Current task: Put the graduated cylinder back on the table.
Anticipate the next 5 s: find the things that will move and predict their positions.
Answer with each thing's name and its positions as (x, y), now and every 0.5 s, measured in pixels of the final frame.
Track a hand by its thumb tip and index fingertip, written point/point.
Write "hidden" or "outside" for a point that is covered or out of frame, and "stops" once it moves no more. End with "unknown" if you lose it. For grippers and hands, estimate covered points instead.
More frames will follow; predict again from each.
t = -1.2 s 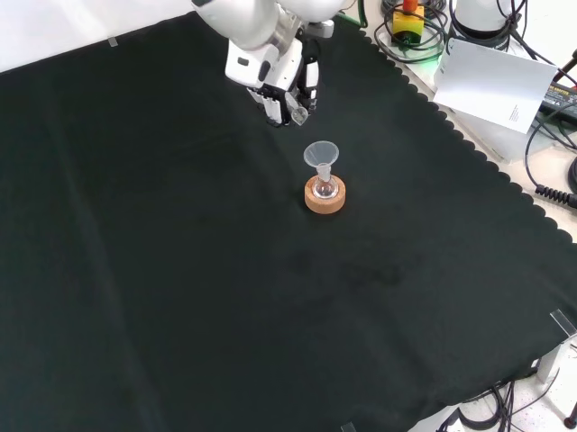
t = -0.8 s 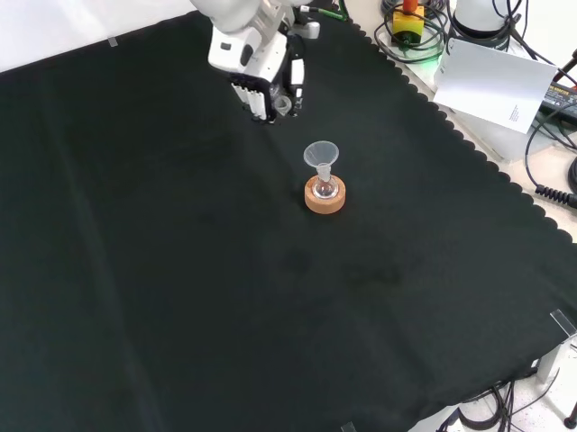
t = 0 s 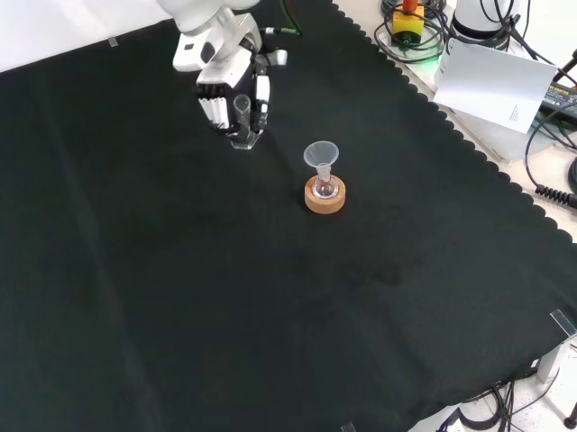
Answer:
clear graduated cylinder: (243, 121) (227, 141) (213, 157) (206, 168) (206, 173) (204, 175) (202, 177) stops
five-fingered robot hand: (258, 129)/(233, 133) (241, 149)/(220, 155) (228, 165)/(206, 172) (220, 177)/(198, 184) (219, 184)/(197, 188) (218, 183)/(195, 190) (217, 182)/(192, 192) (217, 176)/(182, 191) (214, 155)/(163, 168) (205, 108)/(148, 113) (200, 80)/(140, 80)

